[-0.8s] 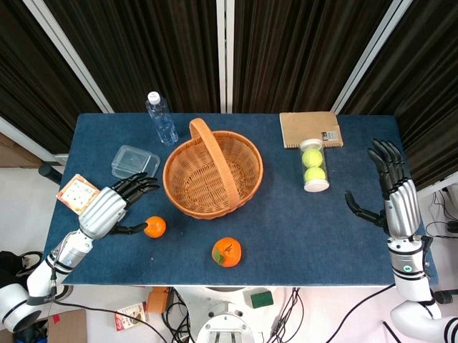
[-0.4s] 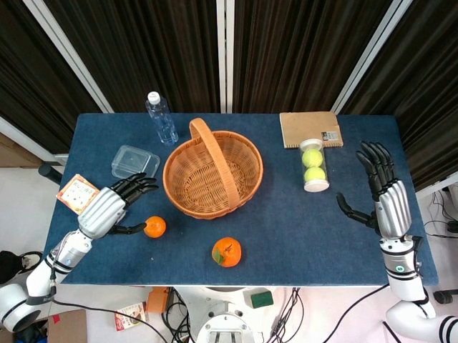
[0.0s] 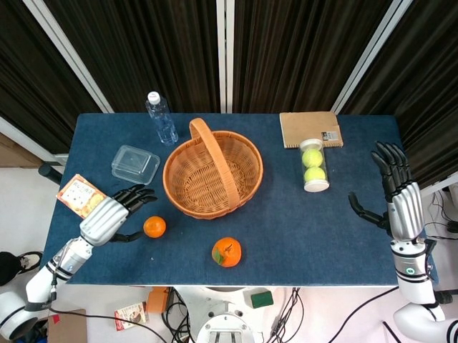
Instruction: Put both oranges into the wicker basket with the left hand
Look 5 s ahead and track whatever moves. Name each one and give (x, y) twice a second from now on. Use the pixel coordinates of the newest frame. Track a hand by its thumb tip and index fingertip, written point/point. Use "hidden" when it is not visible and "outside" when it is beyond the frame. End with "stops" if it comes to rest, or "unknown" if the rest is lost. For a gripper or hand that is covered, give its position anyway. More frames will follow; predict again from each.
small orange: (155, 227) (155, 227) (155, 227) (152, 226) (147, 202) (182, 191) (202, 185) (211, 184) (222, 178) (227, 173) (224, 171)
left robot hand: (143, 232)/(157, 198) (148, 239)/(163, 209) (152, 242)/(165, 218) (151, 239)/(164, 216) (149, 214)/(160, 193) (182, 202)/(194, 183) (199, 197)/(215, 176) (186, 204)/(205, 177) (165, 242)/(183, 216) (162, 265)/(181, 236) (185, 267)/(208, 233)
right robot hand: (351, 193)/(372, 152) (359, 194)/(382, 153) (366, 192)/(391, 153) (371, 192)/(399, 152) (373, 192)/(401, 152) (375, 193)/(404, 153) (378, 192)/(408, 153) (381, 194)/(413, 155) (381, 193)/(412, 154) (380, 193)/(410, 154) (379, 194)/(407, 155)

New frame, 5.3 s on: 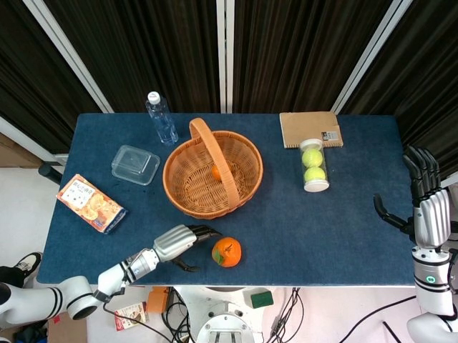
large orange with green leaf: (227, 252) (227, 253) (227, 256) (214, 253) (185, 224) (182, 186) (208, 173) (222, 167) (228, 166) (232, 177) (236, 186)
left robot hand: (200, 269)/(222, 235) (215, 271)/(241, 241) (220, 270)/(244, 246) (205, 266)/(229, 243) (176, 240)/(197, 213) (176, 203)/(190, 173) (204, 187)/(217, 161) (219, 180)/(230, 155) (221, 177)/(237, 154) (222, 184)/(236, 152) (203, 185)/(213, 143)
right robot hand: (376, 194)/(404, 156) (377, 194)/(406, 155) (380, 192)/(409, 154) (381, 192)/(411, 153) (381, 193)/(412, 154) (383, 193)/(413, 154) (388, 191)/(419, 152) (389, 192)/(420, 153) (389, 191)/(419, 153) (390, 193)/(420, 153) (384, 197)/(414, 157)

